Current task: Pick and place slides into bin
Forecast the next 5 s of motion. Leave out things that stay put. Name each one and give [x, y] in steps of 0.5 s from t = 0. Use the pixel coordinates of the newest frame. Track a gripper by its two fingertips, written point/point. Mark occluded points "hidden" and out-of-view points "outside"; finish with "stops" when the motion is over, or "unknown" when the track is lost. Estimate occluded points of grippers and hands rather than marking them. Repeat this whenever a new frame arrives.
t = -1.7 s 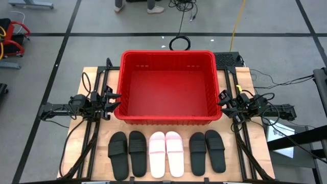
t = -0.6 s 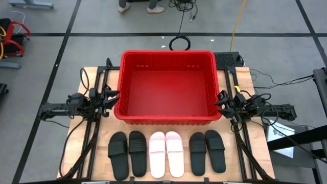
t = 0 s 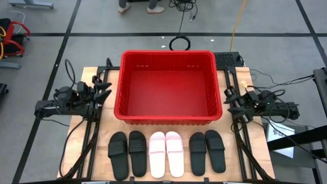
robot's left gripper: [112, 84]/[112, 91] [113, 80]/[111, 88] [117, 83]/[113, 92] [116, 83]/[112, 92] [116, 83]/[113, 92] [117, 84]/[113, 93] [117, 84]/[113, 93] [119, 85]/[115, 94] [121, 86]/[118, 94] stops
robot's right gripper: [228, 108]/[225, 102] [238, 106]/[234, 99] [246, 106]/[239, 98] [244, 113]/[236, 105] [251, 120]/[242, 112] [234, 141]/[227, 132] [223, 153]/[218, 144] [217, 159]/[214, 152] [219, 162]/[218, 155] [218, 167]/[216, 161] [214, 173]/[212, 167]

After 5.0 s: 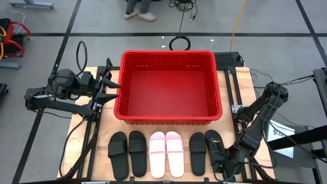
robot's right gripper: [214, 173]/[212, 167] [216, 163]/[216, 157] [215, 165]/[214, 159] [214, 173]/[212, 166] [213, 168]/[212, 161] [218, 161]/[218, 154] [218, 155]/[219, 149] [218, 152]/[218, 147] [218, 154]/[219, 149] [213, 167]/[213, 161] [219, 155]/[219, 150]

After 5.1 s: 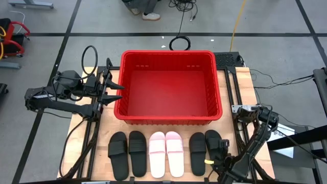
black slide sandal: [216, 151] [215, 150] [215, 149] [215, 146] [216, 145] [217, 145] [219, 150] [221, 153] [215, 141] [209, 129] [201, 106]
robot's left gripper: [125, 88]/[123, 96] [125, 88]/[123, 96] [125, 88]/[123, 97] [125, 88]/[123, 97] [126, 89]/[124, 97] [126, 87]/[124, 95] [126, 87]/[124, 95] [126, 87]/[124, 95] [126, 87]/[124, 95] [125, 79]/[126, 87] [124, 72]/[126, 79]
robot's right gripper: [219, 155]/[219, 150] [216, 157]/[216, 152] [217, 149]/[217, 144] [217, 142]/[217, 139] [218, 139]/[218, 138] [219, 140]/[219, 140] [221, 141]/[221, 141] [221, 142]/[221, 142] [217, 137]/[217, 137] [209, 125]/[209, 125] [201, 95]/[201, 95]

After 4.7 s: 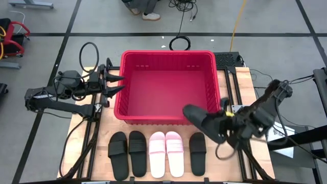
black slide sandal: [206, 124] [198, 94] [195, 76] [196, 78] [197, 80] [198, 82] [198, 82] [199, 83] [200, 83] stops
robot's left gripper: [125, 77]/[126, 85] [124, 68]/[125, 75] [123, 54]/[125, 60] [119, 45]/[122, 50] [123, 44]/[126, 49] stops
robot's right gripper: [205, 114]/[205, 114] [201, 84]/[201, 84] [196, 67]/[196, 67] [198, 70]/[198, 69] [199, 73]/[199, 73] [201, 74]/[201, 74] [201, 75]/[201, 75] [201, 77]/[201, 77] [202, 76]/[202, 76] [202, 77]/[202, 76] [202, 79]/[203, 76]

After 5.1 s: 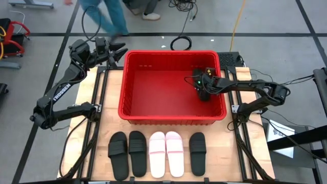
robot's left gripper: [125, 44]/[127, 49] [125, 45]/[127, 50] [125, 45]/[127, 50] [127, 49]/[129, 55] [135, 66]/[134, 73] [134, 81]/[133, 88] [136, 97]/[135, 104] [135, 105]/[133, 112] [134, 111]/[132, 118] [132, 115]/[129, 123] [131, 117]/[128, 125]
robot's right gripper: [201, 80]/[203, 76] [202, 81]/[203, 77] [198, 73]/[201, 68] [195, 75]/[198, 70] [192, 95]/[194, 89] [192, 116]/[193, 109] [193, 121]/[194, 114] [198, 130]/[201, 124] [194, 141]/[198, 135] [196, 150]/[200, 144] [197, 152]/[200, 146]

